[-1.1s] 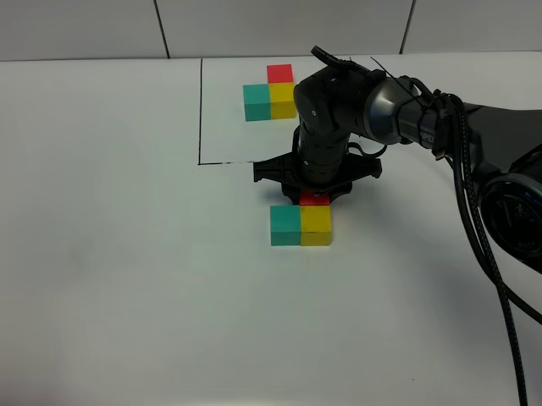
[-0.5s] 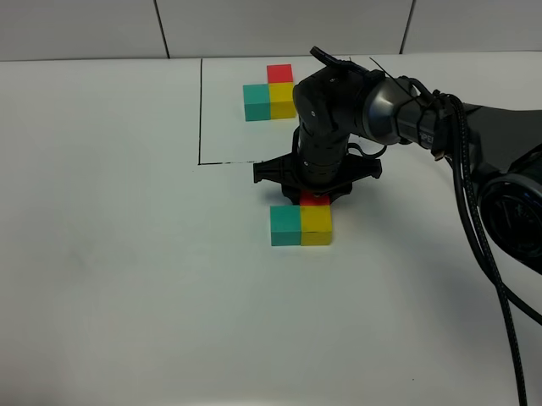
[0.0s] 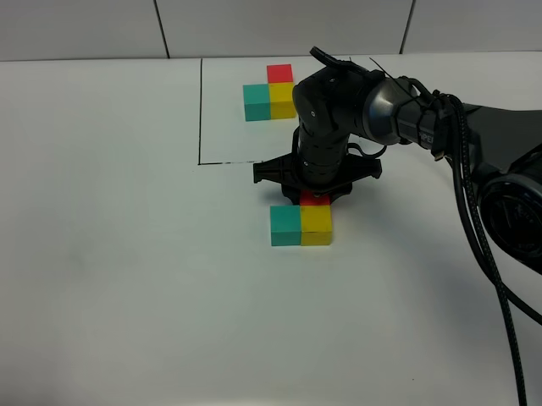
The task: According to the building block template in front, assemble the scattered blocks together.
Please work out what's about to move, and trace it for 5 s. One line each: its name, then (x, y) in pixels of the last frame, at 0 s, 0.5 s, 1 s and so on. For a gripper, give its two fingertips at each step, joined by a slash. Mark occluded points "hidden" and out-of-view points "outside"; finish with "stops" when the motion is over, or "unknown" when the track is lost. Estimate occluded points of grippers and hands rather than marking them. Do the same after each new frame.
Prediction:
black robot gripper: (296, 203)/(331, 201) (291, 204)/(331, 202) (279, 205)/(333, 198) (274, 198)/(340, 186) (306, 144)/(378, 131) (389, 132)/(465, 124) (482, 138)/(532, 132) outside outside outside outside

